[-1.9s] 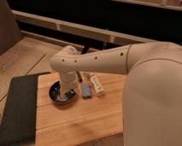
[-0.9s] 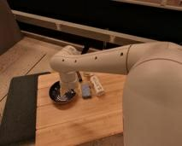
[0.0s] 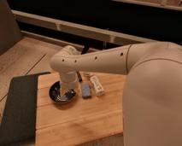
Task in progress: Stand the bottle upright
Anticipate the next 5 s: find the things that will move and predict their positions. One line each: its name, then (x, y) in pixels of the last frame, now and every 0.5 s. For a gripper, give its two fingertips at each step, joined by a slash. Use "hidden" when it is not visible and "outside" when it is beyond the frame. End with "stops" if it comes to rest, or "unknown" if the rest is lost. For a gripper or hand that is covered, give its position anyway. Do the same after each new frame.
robot's right gripper: (63, 97)/(81, 95) (64, 92)/(81, 90) (70, 68)/(86, 66) (73, 65)/(89, 64) (87, 62)/(103, 63) (92, 60)/(107, 62) (94, 67)/(109, 67) (94, 73)/(107, 71) (88, 74)/(102, 72) (89, 77)/(102, 75) (86, 75)/(98, 73)

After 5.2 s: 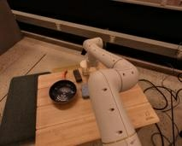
robot's right gripper: (85, 74)/(97, 73) (85, 75)/(97, 73) (85, 79)/(97, 77) (86, 80)/(97, 77) (91, 81)/(94, 81) (90, 78)/(91, 78) (87, 77)/(88, 77) (85, 73)/(86, 73) (83, 72)/(84, 72) (83, 72)/(84, 72) (81, 74)/(82, 74)

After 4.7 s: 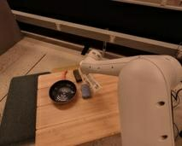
white labelled bottle: (93, 81) (89, 82) (90, 73) (88, 73) (89, 72) (91, 69) (92, 69) (92, 72) (92, 71) (93, 69) (95, 71)
robot's right gripper: (83, 72)/(84, 72) (79, 72)/(80, 71) (80, 61)/(81, 61) (79, 61)/(80, 60) (75, 59)/(76, 58) (78, 57)/(79, 57) (82, 56)/(83, 55) (83, 58)/(84, 58) (83, 58)/(84, 58) (84, 57)/(85, 57) (86, 58)/(87, 57)

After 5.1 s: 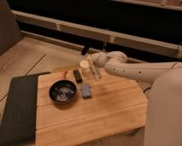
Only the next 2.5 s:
white labelled bottle: (95, 71) (93, 73) (93, 73) (92, 70) (92, 68) (93, 70)
robot's right gripper: (87, 59)/(88, 58) (85, 61)/(86, 60) (83, 62)/(84, 61) (86, 58)/(86, 57) (86, 57)/(87, 56) (87, 58)/(88, 58)

